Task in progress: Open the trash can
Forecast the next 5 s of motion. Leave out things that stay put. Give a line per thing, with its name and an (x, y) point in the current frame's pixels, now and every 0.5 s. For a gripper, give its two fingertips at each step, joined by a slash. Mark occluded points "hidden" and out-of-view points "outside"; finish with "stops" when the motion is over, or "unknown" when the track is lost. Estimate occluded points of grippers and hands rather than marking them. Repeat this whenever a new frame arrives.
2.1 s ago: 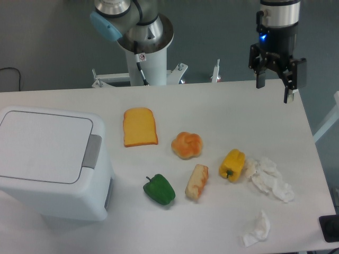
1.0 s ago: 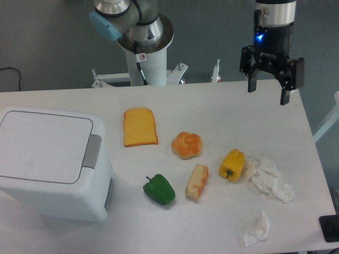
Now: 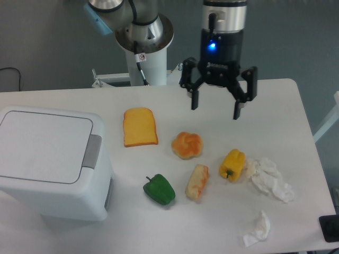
gripper: (234, 118)/(195, 109) (208, 130)/(166, 122) (196, 132)/(153, 125) (180, 137)/(137, 131) (162, 144)/(119, 138) (157, 147)/(114, 140) (151, 150)/(109, 143) (142, 153)/(101, 146) (142, 155)/(101, 148) (139, 157)/(98, 150) (138, 159)/(98, 152)

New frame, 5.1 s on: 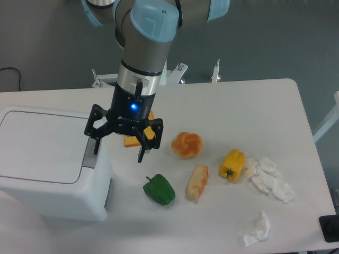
white trash can lid: (43, 147) (43, 147) (43, 147) (43, 147) (43, 147) (43, 147) (43, 147) (30, 138) (13, 127) (5, 126) (5, 129)

